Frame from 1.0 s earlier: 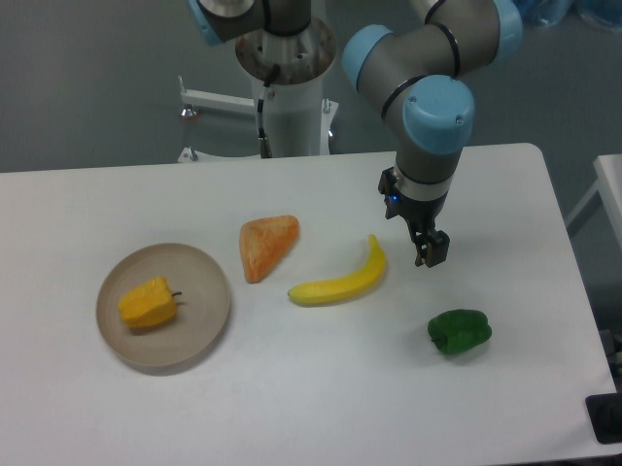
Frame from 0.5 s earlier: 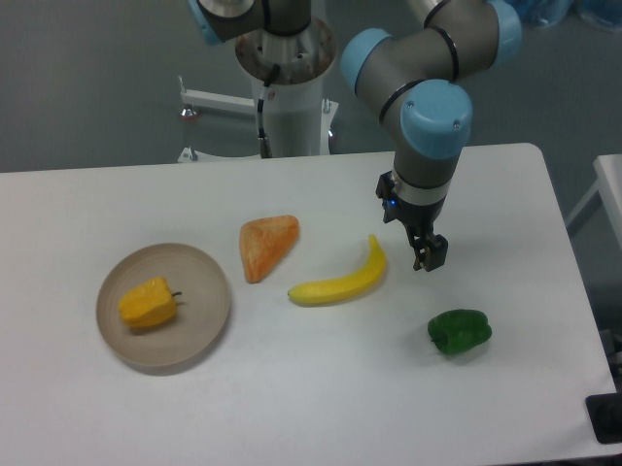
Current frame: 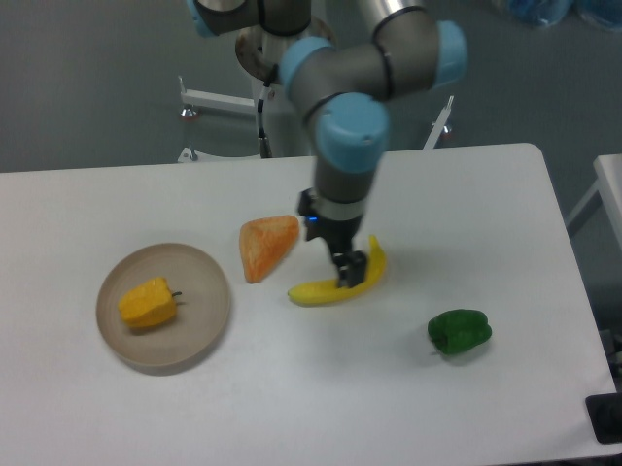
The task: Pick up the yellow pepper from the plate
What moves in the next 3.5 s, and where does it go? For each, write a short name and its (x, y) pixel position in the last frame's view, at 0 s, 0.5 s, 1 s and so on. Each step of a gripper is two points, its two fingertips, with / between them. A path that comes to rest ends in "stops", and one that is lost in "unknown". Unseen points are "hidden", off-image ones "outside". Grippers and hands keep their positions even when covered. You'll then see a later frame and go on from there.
yellow bell pepper: (148, 304) (148, 304) (148, 304) (148, 304) (149, 303) (196, 279) (287, 245) (358, 226)
gripper: (344, 284)/(314, 242) (226, 301)/(204, 257) (174, 317)/(157, 274) (163, 317)/(148, 274) (158, 310)/(157, 309) (192, 284)/(191, 283) (298, 248)/(297, 247) (382, 225)/(380, 222)

